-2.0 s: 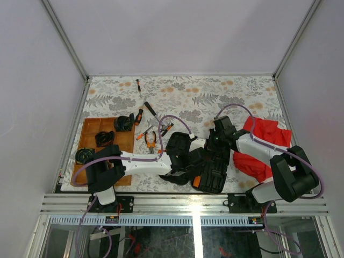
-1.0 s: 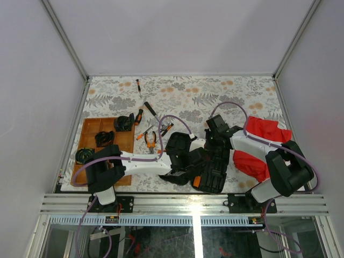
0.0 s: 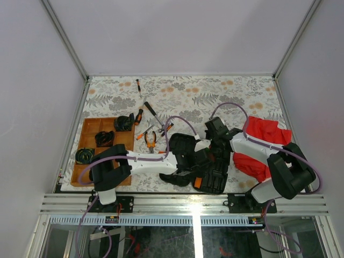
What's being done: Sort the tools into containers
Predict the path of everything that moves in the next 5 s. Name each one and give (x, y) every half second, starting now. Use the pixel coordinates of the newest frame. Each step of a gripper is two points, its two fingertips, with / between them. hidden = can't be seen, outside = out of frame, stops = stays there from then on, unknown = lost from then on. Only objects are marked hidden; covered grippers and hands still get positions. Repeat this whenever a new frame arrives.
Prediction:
black tool case: (195, 163) (195, 164) (195, 164) (195, 164) (195, 164) (194, 159) (201, 149) (203, 147) stops
robot's left gripper: (203, 173)/(203, 173) (207, 171)/(207, 171) (193, 165)/(194, 166) (175, 155)/(176, 155) (174, 156)/(175, 156) (172, 155)/(173, 154) (166, 154)/(167, 153) (165, 157)/(166, 157) stops
robot's right gripper: (205, 151)/(205, 151) (207, 145)/(209, 145) (207, 154)/(212, 154) (202, 167)/(205, 168) (206, 167)/(209, 168) (206, 162)/(208, 161) (209, 148)/(213, 146) (208, 146)/(215, 145) (208, 158)/(214, 157) stops

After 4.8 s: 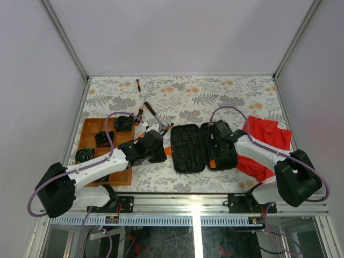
large black and orange screwdriver: (141, 112) (141, 112) (141, 112) (141, 112) (141, 112) (141, 112) (141, 112) (141, 112) (141, 111) (144, 111) (162, 122)
robot's left gripper: (165, 157)/(166, 157) (165, 157)/(166, 157) (160, 153)/(163, 152) (147, 137)/(156, 135) (148, 131)/(155, 130) (139, 111)/(145, 109) (139, 105)/(146, 103) (133, 109)/(140, 108) (138, 112)/(141, 112) (141, 109)/(144, 108) (163, 124)/(166, 124)
robot's right gripper: (209, 159)/(214, 159) (209, 155)/(215, 154) (211, 161)/(213, 160) (210, 154)/(216, 153) (213, 153)/(219, 152) (213, 155)/(218, 154) (212, 157)/(218, 156) (210, 158)/(216, 157) (210, 158)/(215, 157) (210, 151)/(220, 150) (208, 144)/(219, 145)

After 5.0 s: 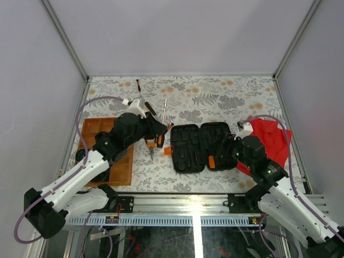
large black and orange screwdriver: (163, 125) (169, 133) (176, 139) (181, 140) (188, 137) (196, 135) (188, 150) (182, 162) (186, 163) (187, 164) (183, 158)
robot's left gripper: (162, 126)/(165, 126) (169, 136)/(172, 136) (179, 143)/(181, 144) (183, 143)/(186, 143) (184, 143)/(186, 143) (171, 137)/(179, 139) (157, 138)/(170, 140) (168, 149)/(178, 153) (178, 165)/(183, 170) (183, 174)/(183, 174) (180, 169)/(181, 169)
robot's right gripper: (208, 145)/(219, 146) (190, 154)/(199, 151) (179, 154)/(186, 149) (176, 154)/(182, 151) (178, 154)/(180, 152) (194, 143)/(198, 140) (189, 158)/(190, 151) (194, 158)/(192, 152) (198, 157)/(195, 152) (198, 157)/(195, 152) (200, 158)/(196, 147)

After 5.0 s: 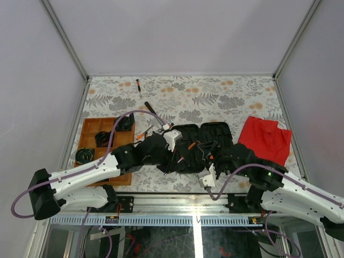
large black and orange screwdriver: (182, 157) (175, 144) (172, 138) (173, 138) (176, 140) (178, 139) (189, 146) (200, 150) (209, 153) (213, 155) (214, 155)
robot's left gripper: (180, 169)/(180, 169) (172, 161)/(172, 161) (170, 153)/(171, 153) (174, 152)/(175, 152) (177, 156)/(177, 156) (175, 155)/(179, 157) (169, 153)/(180, 157) (159, 150)/(171, 151) (159, 154)/(171, 153) (168, 155)/(176, 154) (170, 156)/(174, 156)
robot's right gripper: (201, 158)/(197, 146) (195, 151)/(202, 139) (187, 139)/(196, 137) (179, 133)/(187, 135) (176, 129)/(182, 131) (176, 129)/(180, 130) (185, 131)/(191, 130) (204, 135)/(210, 135) (204, 143)/(210, 142) (208, 144)/(213, 143) (208, 145)/(214, 144)

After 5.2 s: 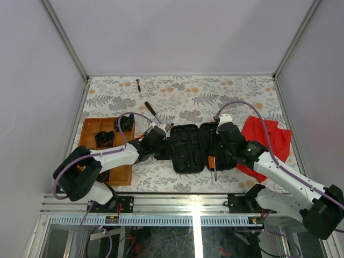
black tool case: (203, 148) (197, 152) stops
large black and orange screwdriver: (214, 155) (216, 150) (213, 150) (212, 150) (210, 148) stops
robot's left gripper: (172, 156)/(174, 156) (166, 158)/(167, 158) (164, 158)/(169, 158) (165, 158)/(170, 158) (165, 159)/(170, 159) (165, 159)/(170, 159) (165, 159)/(170, 159) (166, 161)/(168, 161) (166, 160)/(167, 160) (159, 158)/(165, 157) (157, 152)/(165, 152)
robot's right gripper: (209, 145)/(215, 144) (212, 140)/(218, 139) (210, 140)/(216, 140) (208, 140)/(214, 140) (208, 138)/(213, 138) (208, 137)/(216, 136) (210, 138)/(213, 138) (209, 140)/(212, 139) (209, 138)/(212, 138) (208, 139)/(213, 139) (206, 137)/(212, 136)

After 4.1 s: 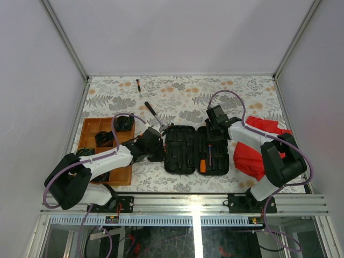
robot's left gripper: (165, 158)/(166, 158) (158, 156)/(165, 156) (157, 150)/(165, 149) (181, 153)/(189, 153) (193, 160)/(200, 160) (193, 161)/(199, 161) (186, 164)/(191, 165) (181, 163)/(188, 165) (195, 160)/(199, 161) (191, 154)/(198, 155) (179, 141)/(190, 141)
robot's right gripper: (209, 138)/(212, 138) (208, 140)/(214, 140) (207, 135)/(213, 135) (215, 137)/(222, 138) (219, 141)/(226, 141) (218, 144)/(224, 144) (217, 144)/(223, 145) (214, 144)/(219, 144) (212, 138)/(217, 139) (209, 135)/(214, 136) (208, 136)/(213, 137)

